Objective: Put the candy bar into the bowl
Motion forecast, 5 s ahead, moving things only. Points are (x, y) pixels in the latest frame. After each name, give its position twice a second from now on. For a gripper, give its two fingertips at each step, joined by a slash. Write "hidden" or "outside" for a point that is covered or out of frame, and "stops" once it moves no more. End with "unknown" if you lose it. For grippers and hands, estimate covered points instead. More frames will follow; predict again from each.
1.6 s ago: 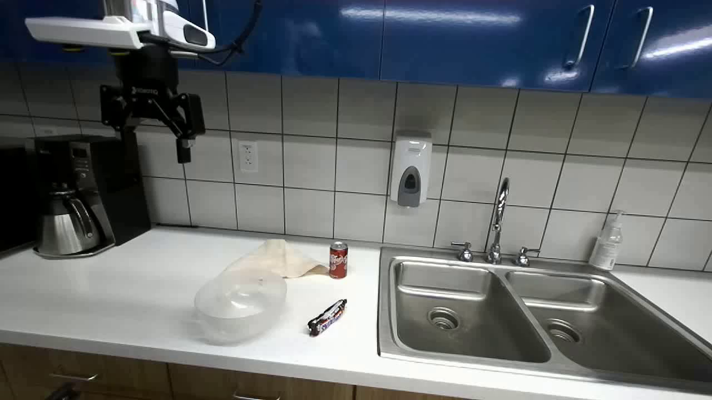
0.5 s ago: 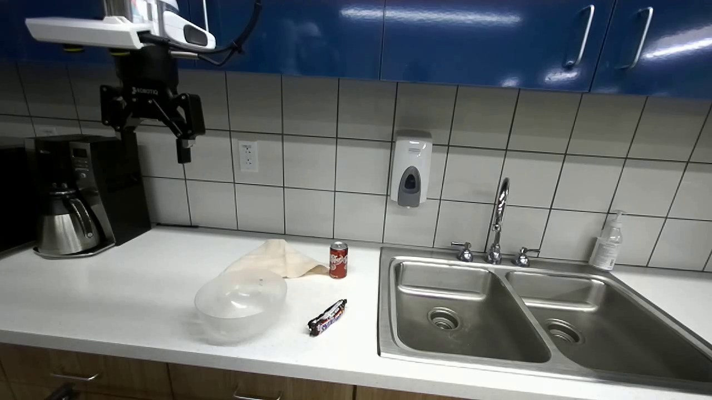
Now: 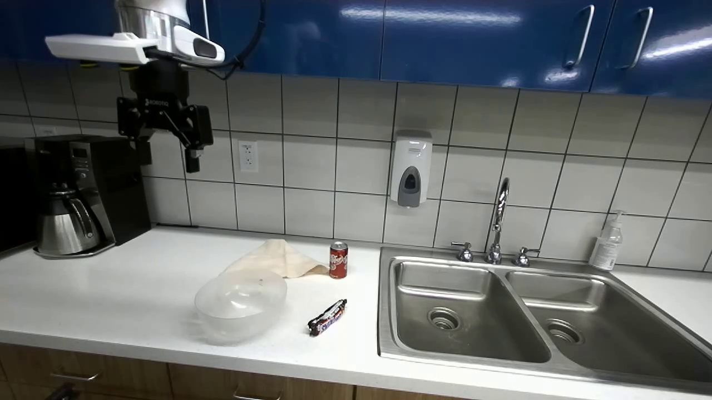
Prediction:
gripper: (195, 171)/(148, 165) (236, 194)/(199, 184) (279, 215)/(245, 203) (320, 230)/(285, 219) (345, 247)/(310, 238) (355, 267)/(321, 259) (351, 280)/(320, 272) (349, 292)/(319, 283) (351, 305)/(322, 295) (351, 315)/(321, 305) (351, 316)/(321, 306)

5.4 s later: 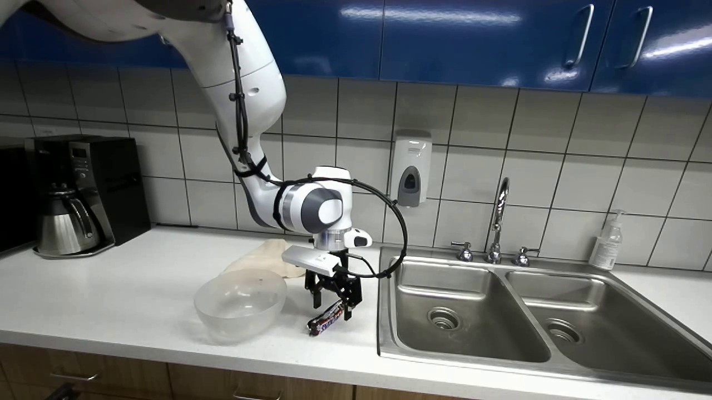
Snickers candy bar: (327, 318) (327, 318) (327, 319) (328, 321) (330, 319) (332, 312) (330, 301) (328, 290) (318, 277) (303, 265) (274, 262)
gripper: (348, 318)/(318, 309) (348, 320)/(319, 311) (348, 322)/(327, 315) (344, 320)/(333, 317) (346, 318)/(337, 315) (347, 311)/(339, 308) (343, 298)/(336, 296) (343, 287)/(335, 285) (334, 272)/(326, 271) (318, 258)/(310, 259) (288, 254)/(280, 255)

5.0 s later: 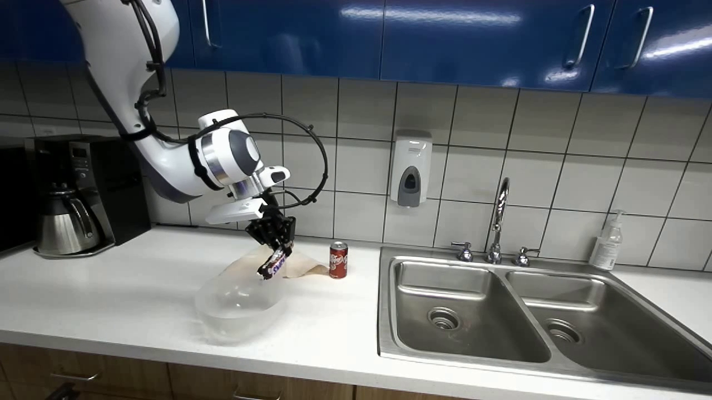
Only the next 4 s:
Snickers candy bar: (274, 262) (252, 266) (247, 279) (250, 294) (250, 301) (249, 305) stops
gripper: (288, 254)/(280, 255) (264, 255)/(256, 256) (262, 273)/(254, 274) (265, 289)/(257, 290) (270, 293)/(253, 294) (275, 289)/(247, 291) (275, 282)/(246, 284) (271, 270)/(242, 272) (261, 260)/(230, 263)

